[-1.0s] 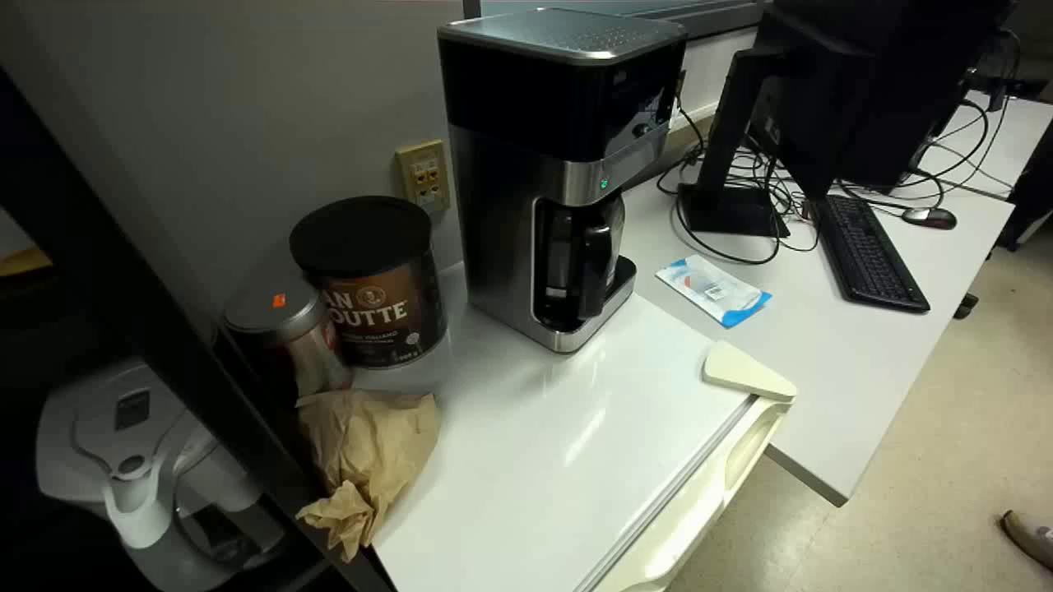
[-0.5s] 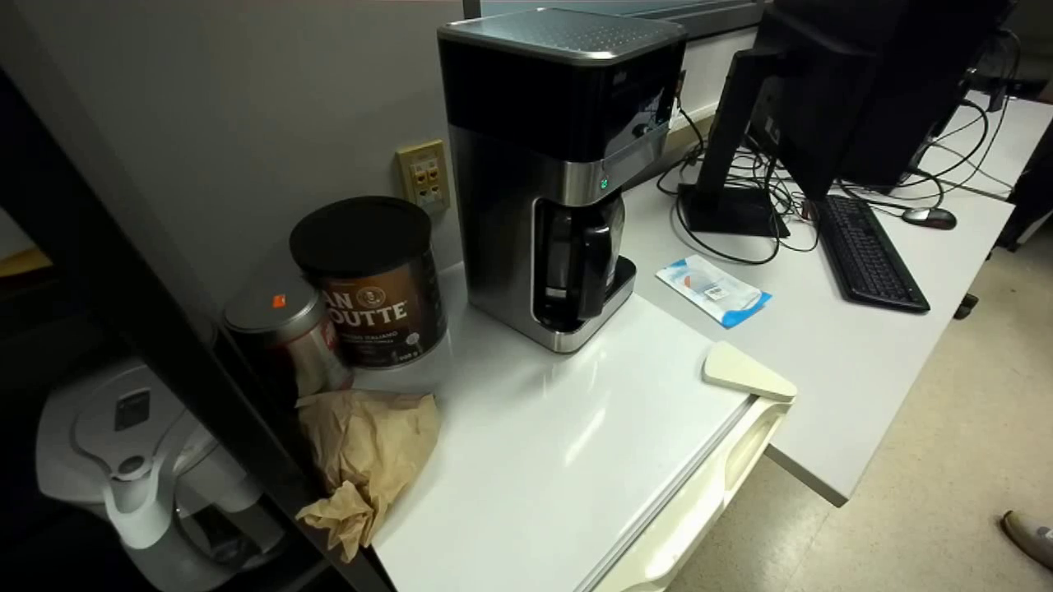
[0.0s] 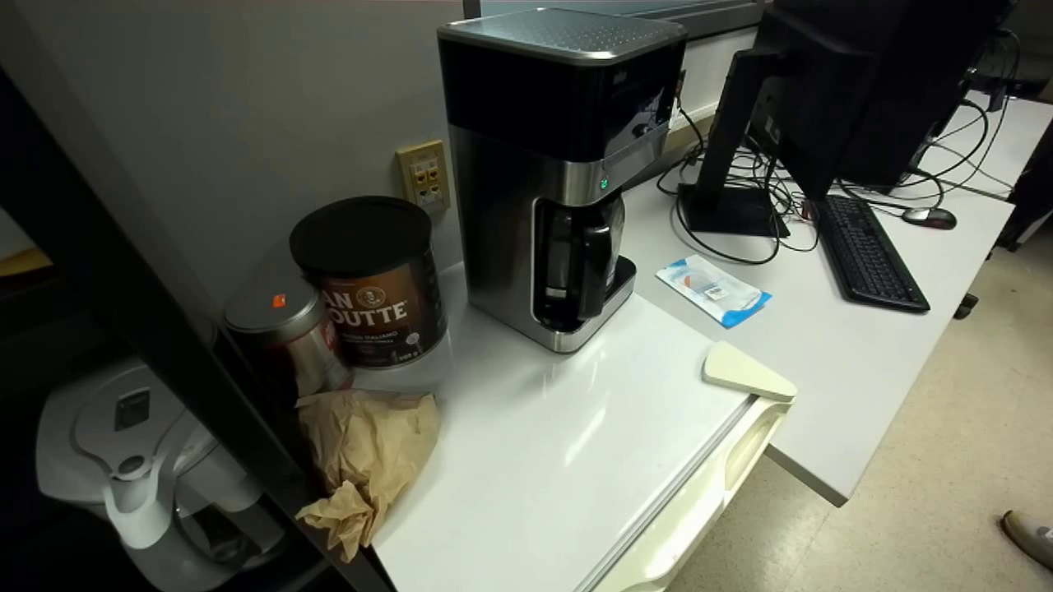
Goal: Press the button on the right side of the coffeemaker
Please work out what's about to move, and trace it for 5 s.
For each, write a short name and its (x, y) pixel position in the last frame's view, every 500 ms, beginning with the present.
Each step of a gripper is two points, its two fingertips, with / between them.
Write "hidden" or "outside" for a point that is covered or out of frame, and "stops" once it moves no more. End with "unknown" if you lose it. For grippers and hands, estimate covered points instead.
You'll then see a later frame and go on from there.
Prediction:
black robot gripper: outside outside outside outside (974, 125)/(986, 133) (908, 123)/(919, 131) (819, 120)/(828, 127) (730, 117)/(736, 124) (695, 119)/(701, 126) (674, 126)/(679, 131) (671, 127)/(676, 133)

